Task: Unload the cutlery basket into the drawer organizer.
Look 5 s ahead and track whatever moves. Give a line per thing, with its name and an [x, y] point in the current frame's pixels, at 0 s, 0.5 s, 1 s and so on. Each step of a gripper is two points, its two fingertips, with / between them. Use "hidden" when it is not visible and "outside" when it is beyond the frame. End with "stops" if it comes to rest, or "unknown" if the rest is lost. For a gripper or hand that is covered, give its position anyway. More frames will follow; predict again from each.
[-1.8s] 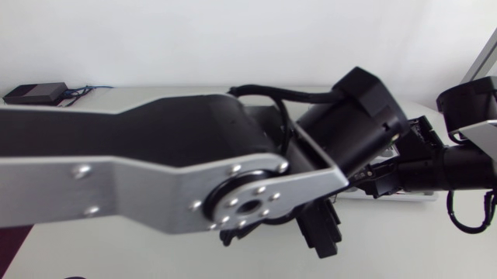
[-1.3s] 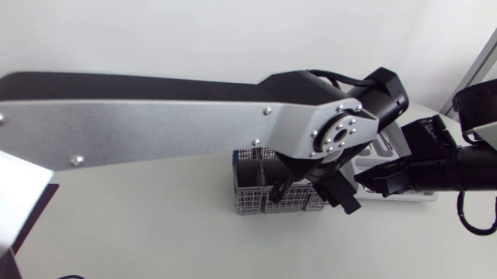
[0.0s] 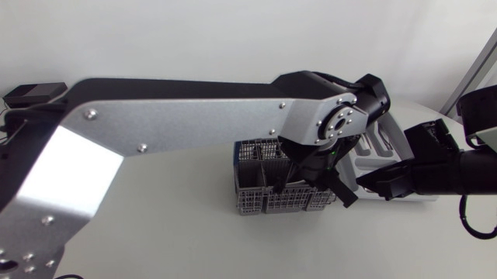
white soup spoon: [299, 183] [292, 173] [287, 158] [289, 144] [294, 150] [295, 163] [301, 164] [309, 170] [353, 170] [385, 169] [386, 177]
robot's left gripper: [308, 183]/[310, 185] [308, 170]/[310, 172] [304, 158]/[307, 161] [313, 141]/[316, 143] [304, 147]/[306, 149] [303, 155]/[305, 157] [303, 154]/[305, 156] [294, 135]/[307, 148] [232, 109]/[254, 131] [207, 152]/[224, 181] [194, 181]/[208, 211]
robot's right gripper: [355, 183]/[368, 179] [355, 188]/[369, 182] [360, 183]/[374, 175] [348, 189]/[361, 174] [311, 191]/[318, 171] [291, 190]/[294, 168] [284, 183]/[285, 174] [289, 183]/[289, 183] [351, 175]/[351, 175] [381, 179]/[381, 179] [392, 177]/[392, 177]

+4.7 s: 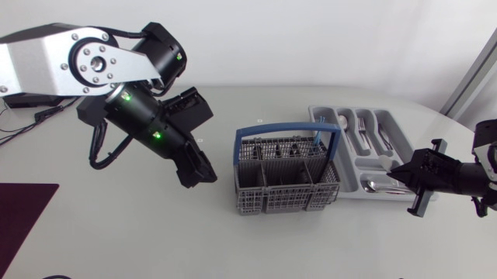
white soup spoon: [388, 170] [384, 182] [390, 188] hidden hidden hidden [390, 188] [390, 188] [390, 188] hidden [390, 188]
blue chopstick: [315, 139] [315, 139] [315, 139] [315, 139] [315, 140] [315, 141] [315, 141] [317, 142] [323, 146] stops
robot's left gripper: [201, 164]/[217, 193] [193, 185]/[207, 215] [195, 193]/[208, 224] [196, 204]/[209, 235] [197, 205]/[209, 236] [196, 197]/[209, 230] [216, 182]/[230, 218] [245, 175]/[264, 207] [242, 169]/[245, 173] [240, 184]/[242, 188] [240, 187]/[242, 191]
robot's right gripper: [386, 175]/[386, 175] [388, 183]/[388, 182] [391, 189]/[398, 170] [346, 207]/[351, 188] [329, 221]/[330, 201] [337, 212]/[336, 189] [314, 171]/[318, 156] [310, 168]/[311, 167] [332, 166]/[332, 166] [321, 182]/[321, 182] [333, 175]/[333, 175]

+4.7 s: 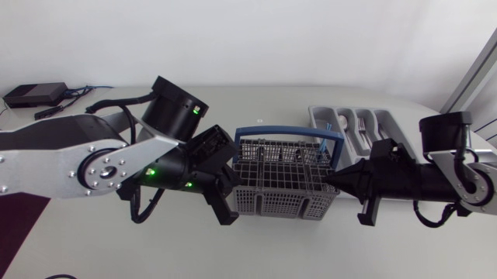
grey cutlery basket with blue handle: [286, 175] [286, 175] [286, 175] [270, 172] [263, 164] stops
blue chopstick: [322, 147] [322, 147] [322, 147] [311, 157] [287, 178] [288, 181] [288, 181] [287, 181] [288, 177] [333, 149] [356, 139]
blue chopstick: [322, 146] [322, 146] [322, 146] [311, 157] [283, 177] stops
robot's left gripper: [240, 189]/[242, 193] [242, 208]/[244, 212] [241, 222]/[243, 226] [228, 189]/[230, 192] [227, 146]/[229, 149] [213, 132]/[215, 134] [222, 161]/[225, 164] [223, 161]/[225, 164] [222, 164]/[224, 167] stops
robot's right gripper: [323, 181]/[323, 181] [347, 168]/[347, 168] [329, 138]/[329, 138] [315, 153]/[315, 153] [286, 179]/[286, 179] [305, 174]/[306, 173] [297, 182]/[302, 171] [286, 177]/[290, 170] [290, 166]/[290, 166] [332, 132]/[332, 132] [359, 128]/[359, 128]

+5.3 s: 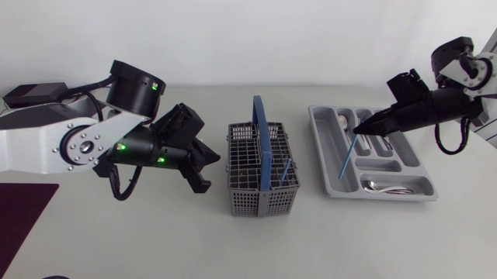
blue chopstick: [351, 149] [343, 154] [335, 159] [332, 161] hidden hidden [332, 161] stops
blue chopstick: [282, 180] [282, 180] [282, 180] [282, 180] [282, 180] [280, 180] [287, 163] [331, 125] [348, 127] [337, 154] [330, 160]
robot's left gripper: [219, 165]/[221, 168] [222, 168]/[225, 172] [224, 169]/[226, 173] [225, 171]/[227, 174] [226, 172]/[228, 176] [226, 172]/[228, 176] [226, 172]/[228, 176] [226, 171]/[228, 174] [225, 172]/[227, 176] [224, 172]/[227, 176] [219, 177]/[221, 180]
robot's right gripper: [354, 133]/[354, 132] [336, 135]/[336, 135] [332, 135]/[342, 133] [305, 184]/[312, 165] [281, 189]/[287, 172] [281, 177]/[281, 175] [287, 158]/[287, 157] [330, 106]/[330, 105] [364, 119]/[364, 119] [339, 141]/[339, 141] [334, 141]/[334, 141]

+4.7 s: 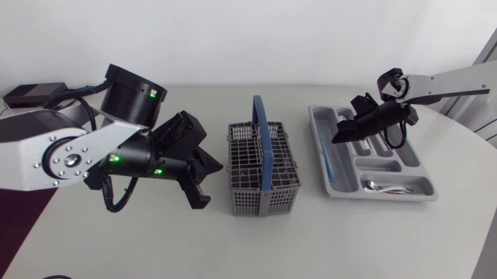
grey cutlery basket with blue handle: [263, 164] [263, 164] [263, 164] [263, 165] [261, 168] [262, 166] [261, 166] [257, 164] [252, 162] [244, 158] [238, 153]
blue chopstick: [327, 157] [333, 161] stops
robot's left gripper: [221, 174]/[223, 178] [221, 179]/[223, 183] [239, 231]/[240, 237] [244, 238]/[245, 243] [227, 209]/[228, 213] [232, 203]/[234, 208] [234, 210]/[235, 214] [214, 188]/[216, 192] [220, 186]/[222, 189] [194, 160]/[197, 162] [196, 150]/[199, 152]
robot's right gripper: [333, 143]/[333, 143] [336, 134]/[339, 134] [294, 119]/[296, 119] [273, 116]/[274, 116] [281, 131]/[281, 130] [287, 126]/[288, 126] [282, 125]/[282, 125] [288, 138]/[288, 137] [295, 138]/[295, 138] [283, 154]/[283, 154] [280, 162]/[280, 162]

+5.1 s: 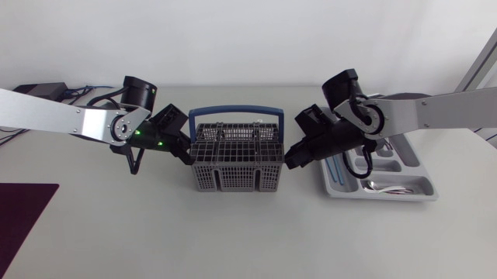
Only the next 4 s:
robot's left gripper: [198, 149]/[200, 152] [198, 150]/[200, 152] [201, 150]/[203, 152] [201, 149]/[203, 151] [172, 141]/[180, 148] [141, 137]/[166, 154] [108, 132]/[141, 148] [92, 137]/[128, 152] [72, 152]/[115, 164]
robot's right gripper: [281, 162]/[281, 162] [284, 159]/[284, 159] [286, 165]/[287, 165] [296, 159]/[297, 158] [305, 157]/[321, 148] [318, 150]/[349, 132] [343, 153]/[381, 134] [387, 149]/[436, 132] [396, 162]/[447, 151]

